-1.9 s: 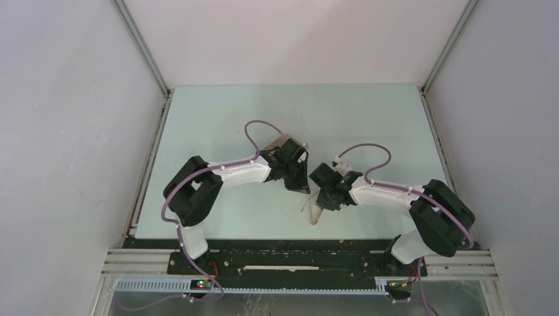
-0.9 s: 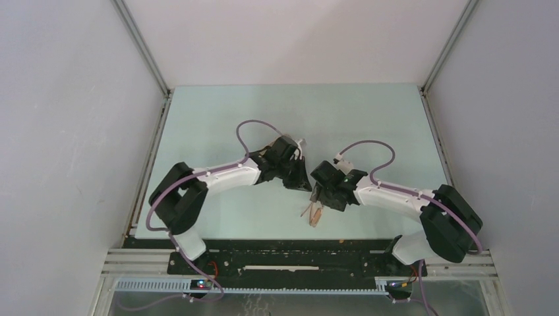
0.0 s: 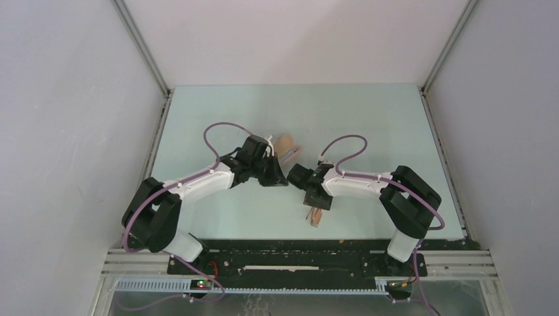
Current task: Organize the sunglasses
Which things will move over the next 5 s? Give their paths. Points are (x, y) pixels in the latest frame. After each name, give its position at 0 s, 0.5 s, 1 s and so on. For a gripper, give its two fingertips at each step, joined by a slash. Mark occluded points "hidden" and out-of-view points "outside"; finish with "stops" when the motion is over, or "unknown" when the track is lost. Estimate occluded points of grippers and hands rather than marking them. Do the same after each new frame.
orange-tinted sunglasses: (317, 210) (317, 209) (316, 208) (316, 208) (320, 206) (323, 204) (323, 203) stops
robot's left gripper: (287, 183)/(287, 183) (288, 183)/(288, 183) (285, 184)/(286, 183) (272, 174)/(274, 174) (267, 175)/(270, 174) (265, 174)/(269, 171) (262, 171)/(270, 164) stops
robot's right gripper: (314, 204)/(324, 207) (318, 205)/(319, 205) (310, 201)/(326, 202) (312, 200)/(325, 201) (314, 201)/(321, 201) (319, 190)/(325, 190) (320, 198)/(326, 197) (320, 198)/(327, 195) (320, 198)/(328, 195) (323, 198)/(328, 196) (324, 194)/(329, 193)

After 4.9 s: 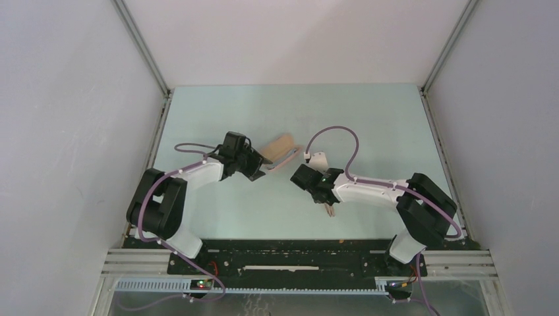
pink glasses case: (281, 152) (281, 152) (280, 152) (280, 153) (291, 161) (295, 180) stops
robot's left gripper: (265, 172)/(271, 162) (257, 171)/(265, 162) (264, 177)/(270, 167) (273, 173)/(275, 167) (276, 176)/(276, 176) (276, 186)/(276, 186) (274, 189)/(274, 189) stops
robot's right gripper: (324, 194)/(329, 193) (325, 193)/(330, 192) (327, 190)/(333, 189) (327, 191)/(332, 190) (328, 187)/(333, 186) (311, 191)/(315, 187) (291, 197)/(294, 192) (289, 191)/(291, 186) (291, 187)/(293, 182) (290, 189)/(295, 181) (290, 191)/(298, 178)

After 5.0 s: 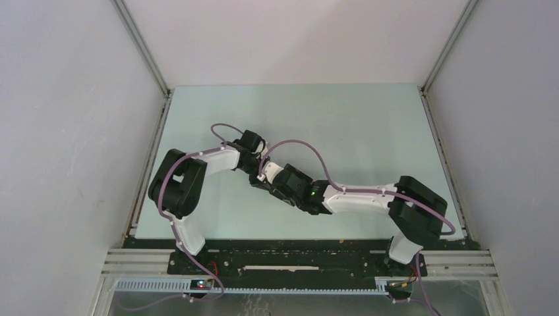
robot's left gripper: (275, 191)/(275, 191) (276, 187)/(276, 187) (279, 181)/(279, 181) (279, 180)/(279, 180) (276, 176)/(279, 176) (273, 168)/(278, 168) (272, 169)/(282, 168) (270, 169)/(284, 167) (277, 176)/(280, 175) (281, 179)/(281, 179) (281, 182)/(281, 182)
robot's right gripper: (290, 190)/(299, 177) (303, 159)/(320, 151) (302, 174)/(312, 172) (304, 174)/(310, 173) (304, 177)/(306, 177) (303, 178)/(304, 178) (305, 178)/(305, 178) (308, 179)/(308, 179) (309, 182)/(310, 182) (304, 182)/(309, 181) (300, 182)/(303, 181)

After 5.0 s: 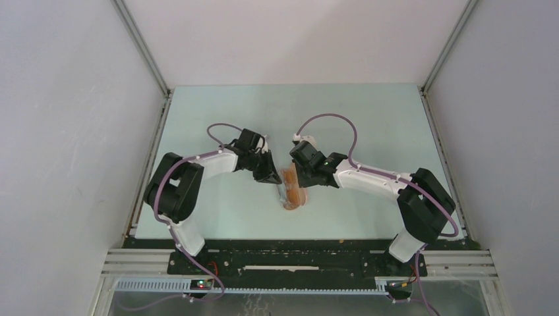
robot's left gripper: (281, 182)/(281, 182) (279, 182)/(281, 181) (274, 184)/(275, 184) (275, 188)/(276, 188) (277, 190)/(278, 190) (278, 190)/(279, 190) (283, 191)/(283, 191) (284, 191)/(284, 191) (260, 181)/(270, 179) (262, 183)/(286, 183) (271, 191)/(290, 192)
robot's right gripper: (300, 182)/(303, 182) (301, 182)/(303, 182) (303, 182)/(305, 182) (301, 182)/(303, 182) (300, 183)/(302, 182) (297, 183)/(299, 182) (281, 189)/(286, 187) (275, 189)/(286, 184) (306, 175)/(320, 172) (314, 182)/(327, 180) (320, 181)/(334, 180)

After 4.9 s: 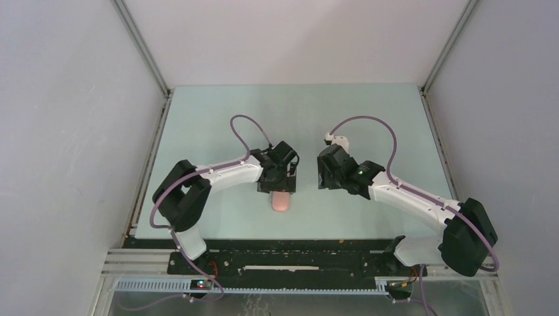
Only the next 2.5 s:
pink glasses case: (281, 190) (282, 177) (280, 155) (280, 148) stops
robot's left gripper: (270, 191)/(291, 191) (274, 189)/(289, 190) (273, 150)/(287, 150) (274, 150)/(288, 150) (267, 128)/(289, 127) (228, 146)/(251, 145)
robot's right gripper: (320, 181)/(334, 180) (321, 181)/(334, 180) (333, 176)/(347, 177) (346, 179)/(360, 181) (362, 161)/(388, 168) (379, 158)/(405, 167)

